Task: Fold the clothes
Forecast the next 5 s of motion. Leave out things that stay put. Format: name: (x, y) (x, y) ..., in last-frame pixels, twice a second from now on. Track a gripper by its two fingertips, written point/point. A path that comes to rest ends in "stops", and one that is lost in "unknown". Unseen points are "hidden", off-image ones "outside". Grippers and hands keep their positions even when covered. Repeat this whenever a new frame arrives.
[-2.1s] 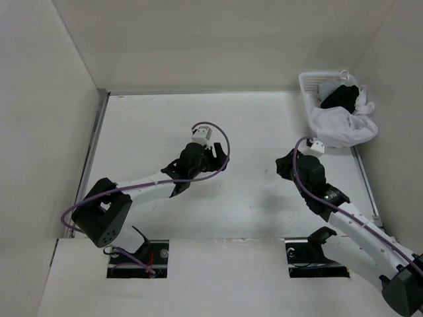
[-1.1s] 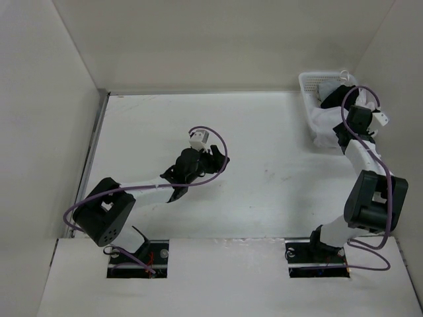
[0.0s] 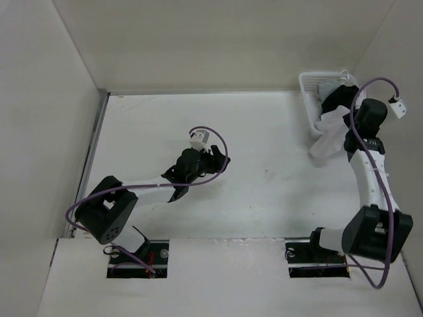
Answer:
white tank top: (339, 128) (294, 123) (261, 143) (229, 163) (215, 172) (231, 164) stops
robot's left gripper: (218, 157)/(229, 158) (198, 151)/(208, 149) (178, 158)/(187, 153) (174, 163)/(183, 157) (172, 154)/(180, 149) (170, 159)/(178, 154) (178, 166)/(185, 163) (184, 167)/(186, 166) (180, 164)/(182, 163) (180, 167)/(181, 166) (178, 162)/(180, 162)
robot's right gripper: (354, 113)/(354, 113) (302, 83)/(302, 83) (238, 170)/(248, 172) (240, 182)/(247, 183) (242, 185)/(242, 185) (257, 146)/(264, 149) (259, 174)/(267, 176) (260, 172)/(269, 176) (261, 180)/(266, 183) (255, 181)/(262, 184) (260, 182)/(264, 184)

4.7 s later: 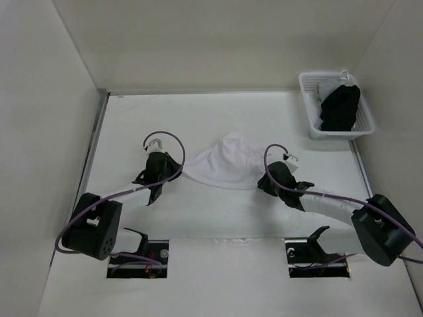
white tank top: (229, 164) (229, 164) (228, 147) (226, 129) (222, 134) (217, 77) (217, 88) (214, 145) (211, 158) (210, 145) (212, 145)
robot's left gripper: (180, 167)/(181, 166) (178, 163)/(180, 162) (175, 156)/(176, 155) (127, 91)/(128, 90) (137, 63)/(139, 62) (143, 40)/(145, 38) (145, 64)/(147, 63) (158, 168)/(159, 167) (158, 161)/(160, 160) (162, 115)/(164, 113) (162, 136)/(167, 132)
robot's right gripper: (259, 182)/(265, 185) (260, 182)/(261, 183) (266, 169)/(266, 169) (335, 90)/(335, 90) (304, 48)/(304, 48) (279, 22)/(279, 22) (292, 60)/(292, 60) (264, 187)/(264, 187) (261, 169)/(261, 169) (260, 119)/(260, 119) (260, 131)/(265, 134)

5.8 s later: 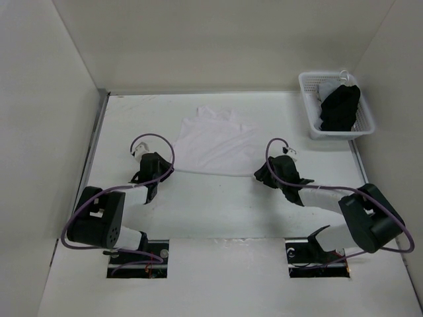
white tank top: (216, 145) (216, 145) (215, 149) (213, 153) (212, 157) (210, 161) (211, 168) (212, 172) (213, 175) (215, 175) (221, 177)
robot's left gripper: (167, 168)/(171, 165) (169, 167)/(171, 165) (167, 159)/(168, 158) (143, 159)/(144, 158) (164, 153)/(165, 152) (169, 125)/(170, 124) (164, 146)/(165, 145) (164, 170)/(165, 168) (163, 168)/(167, 165) (183, 163)/(187, 161) (185, 166)/(189, 164)
robot's right gripper: (255, 173)/(262, 177) (249, 172)/(252, 174) (251, 173)/(251, 173) (272, 181)/(272, 181) (257, 154)/(257, 154) (251, 123)/(251, 123) (259, 148)/(259, 148) (256, 174)/(256, 174) (253, 174)/(262, 178) (258, 176)/(258, 176) (243, 153)/(243, 153)

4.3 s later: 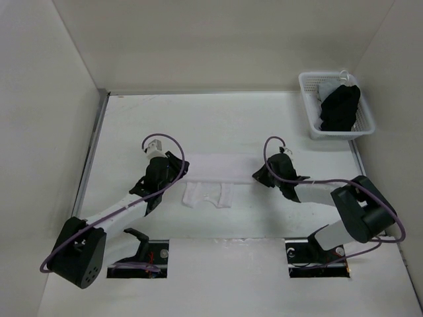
white tank top: (213, 175) (222, 176) (215, 180) (215, 178) (215, 175) (213, 173) (212, 172) (211, 172) (211, 171) (210, 169) (210, 167)
robot's left gripper: (183, 164)/(187, 162) (185, 166)/(189, 163) (179, 166)/(183, 164) (182, 167)/(186, 165) (196, 165)/(201, 163) (189, 166)/(194, 163) (186, 165)/(190, 162) (182, 165)/(187, 162) (178, 166)/(183, 163) stops
robot's right gripper: (254, 175)/(255, 175) (257, 158)/(257, 158) (199, 157)/(200, 156) (217, 167)/(217, 167) (236, 188)/(243, 189) (231, 186)/(231, 187) (197, 205)/(204, 203) (209, 204)/(217, 200) (205, 205)/(212, 201) (218, 177)/(219, 176) (221, 154)/(229, 151)

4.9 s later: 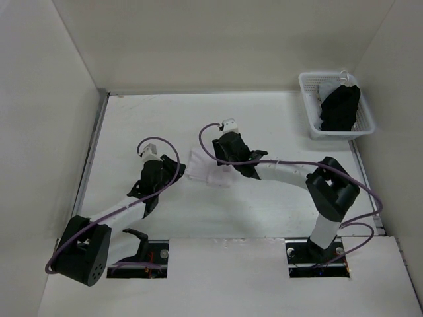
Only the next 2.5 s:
robot's left gripper: (180, 168)/(184, 165) (180, 168)/(185, 165) (180, 169)/(185, 166) (177, 165)/(182, 161) (160, 170)/(169, 163) (154, 177)/(165, 168)
robot's right gripper: (219, 155)/(231, 151) (220, 164)/(221, 163) (219, 171)/(220, 171) (219, 159)/(224, 161) (251, 148)/(261, 151) (265, 149)/(275, 155)

